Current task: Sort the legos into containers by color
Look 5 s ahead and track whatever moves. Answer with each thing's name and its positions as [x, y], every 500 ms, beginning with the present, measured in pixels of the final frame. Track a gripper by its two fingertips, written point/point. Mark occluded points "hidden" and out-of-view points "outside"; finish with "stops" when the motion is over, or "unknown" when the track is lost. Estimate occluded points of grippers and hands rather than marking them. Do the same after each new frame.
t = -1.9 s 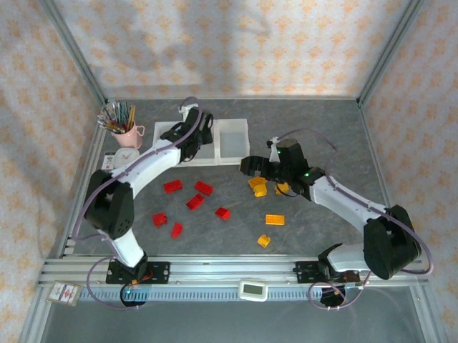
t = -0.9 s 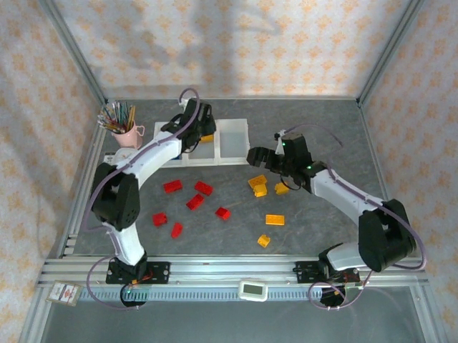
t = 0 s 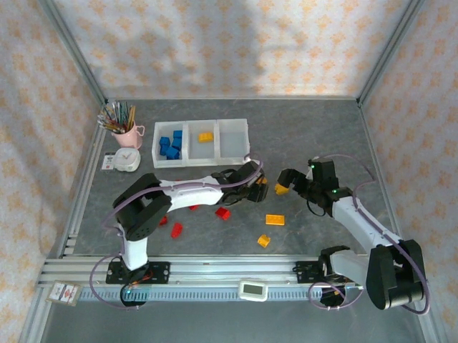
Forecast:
robot's left gripper: [250, 182]/[265, 187] [254, 187]/[270, 192] [261, 195]/[276, 200] [260, 189]/[274, 193] [264, 190]/[271, 192] [240, 166]/[248, 166] [200, 133]/[207, 131] [194, 130]/[209, 128] [234, 149]/[250, 151] [253, 168]/[268, 174] [258, 171]/[269, 176]
robot's right gripper: [278, 180]/[299, 179] [279, 179]/[301, 179] [282, 178]/[304, 178] [284, 178]/[306, 178] [284, 177]/[306, 177] [266, 168]/[286, 164] [247, 165]/[266, 159] [252, 159]/[272, 154] [272, 163]/[294, 161] [279, 177]/[301, 178] [280, 177]/[301, 177]

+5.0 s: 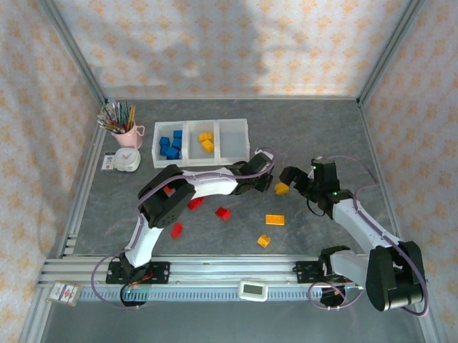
long yellow lego brick: hidden hidden [251, 157] hidden hidden [196, 147] [196, 147] [196, 147] [196, 147] [196, 147] hidden
small yellow lego brick: [282, 188] [282, 188] [282, 188] [282, 188] [282, 188] [282, 188] [282, 188] [279, 185] [276, 182] [267, 173] hidden
robot's left gripper: [258, 171]/[269, 176] [259, 173]/[265, 176] [248, 154]/[255, 155] [204, 137]/[210, 135] [196, 137]/[209, 133] [234, 146]/[249, 147] [263, 177]/[276, 185] [273, 180]/[286, 191] [280, 183]/[285, 187] [265, 169]/[271, 172] [212, 145]/[219, 144]
robot's right gripper: [280, 177]/[301, 177] [279, 175]/[301, 175] [273, 165]/[294, 162] [248, 172]/[268, 166] [249, 167]/[270, 160] [275, 157]/[298, 155] [289, 169]/[313, 171] [291, 169]/[315, 172] [292, 170]/[315, 172] [289, 163]/[313, 162] [259, 163]/[279, 156]

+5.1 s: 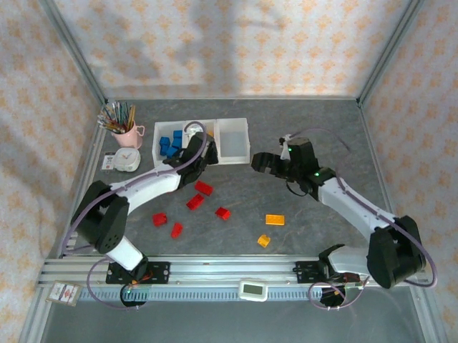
long yellow lego brick: [275, 219] [275, 219] [275, 219] [275, 219] [275, 219] [275, 219] [273, 217] [265, 207] hidden hidden hidden
robot's left gripper: [205, 145]/[212, 144] [198, 134]/[207, 132] [200, 136]/[215, 132] [239, 176]/[254, 183] [267, 204]/[277, 219] [273, 207]/[281, 224] [275, 210]/[281, 223] [274, 210]/[277, 216] [243, 164]/[249, 167] [206, 131]/[212, 130] [201, 133]/[212, 131]
robot's right gripper: [251, 163]/[272, 156] [245, 163]/[265, 155] [250, 161]/[271, 153] [274, 168]/[298, 165] [282, 185]/[306, 185] [289, 184]/[314, 187] [289, 184]/[314, 187] [288, 184]/[313, 187] [275, 178]/[298, 175] [253, 179]/[274, 172] [250, 176]/[271, 169]

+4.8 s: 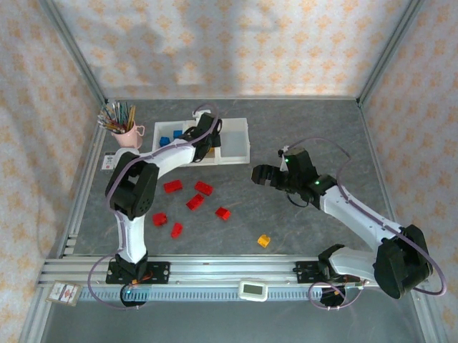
robot's left gripper: [206, 132]/[212, 131] [197, 129]/[212, 126] [220, 168]/[236, 171] [247, 216]/[262, 225] [260, 235]/[278, 244] [257, 236]/[270, 243] [260, 237]/[267, 240] [238, 188]/[246, 188] [193, 132]/[199, 130] [188, 128]/[201, 125] [176, 128]/[193, 123]
robot's right gripper: [251, 177]/[272, 170] [251, 173]/[272, 165] [264, 170]/[287, 165] [277, 183]/[301, 181] [280, 185]/[303, 185] [279, 184]/[302, 185] [278, 185]/[301, 184] [261, 176]/[282, 170] [245, 168]/[266, 161] [242, 169]/[262, 162] [226, 180]/[245, 167]

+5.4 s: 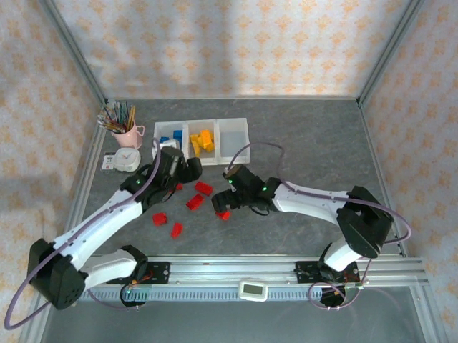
small red lego brick: [223, 213] hidden hidden hidden hidden [226, 138] stops
long red lego brick: [203, 188] [203, 188] [203, 188] [203, 188] [203, 188] [203, 188] [203, 188] [203, 188] [203, 188] [204, 189] [211, 177]
robot's left gripper: [176, 165]/[196, 160] [169, 186]/[192, 177] [168, 190]/[190, 181] [169, 187]/[191, 177] [175, 167]/[197, 156] [167, 161]/[188, 149] [157, 180]/[177, 168] [154, 188]/[175, 175] stops
robot's right gripper: [215, 206]/[231, 187] [211, 219]/[223, 200] [216, 214]/[222, 204] [217, 194]/[221, 188] [224, 135]/[232, 131] [219, 145]/[231, 136] [201, 183]/[213, 167] [191, 187]/[202, 171] [191, 187]/[199, 174] [191, 191]/[198, 180] [199, 182]/[203, 177]

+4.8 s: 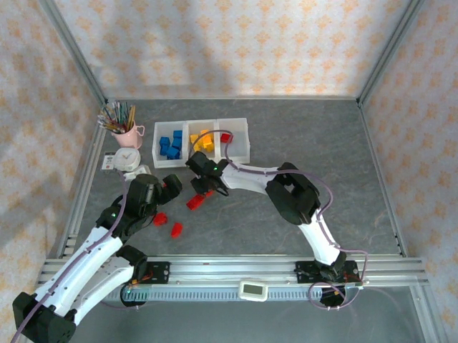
long red lego brick: [205, 189] [221, 159] [234, 129] [233, 139] [233, 139] [233, 139] [233, 139] [233, 139] [233, 139] [233, 139] hidden
long red lego brick: [195, 202] [195, 202] [195, 202] [195, 202] [195, 202] hidden hidden hidden hidden [233, 139] [234, 150]
robot's left gripper: [153, 190]/[175, 177] [161, 179]/[182, 167] [168, 165]/[189, 153] [165, 162]/[186, 150] [148, 180]/[169, 166] [142, 188]/[162, 172] [141, 189]/[161, 173] [145, 188]/[165, 173] [158, 175]/[178, 161] [160, 166]/[180, 153] [153, 165]/[173, 150]
robot's right gripper: [195, 186]/[198, 180] [211, 152]/[216, 148] [227, 122]/[234, 118] [223, 131]/[235, 123] [198, 194]/[209, 178] [187, 212]/[199, 192] [186, 210]/[194, 195] [189, 198]/[197, 186] [222, 142]/[233, 134] [224, 130]/[238, 121] [216, 139]/[232, 126]

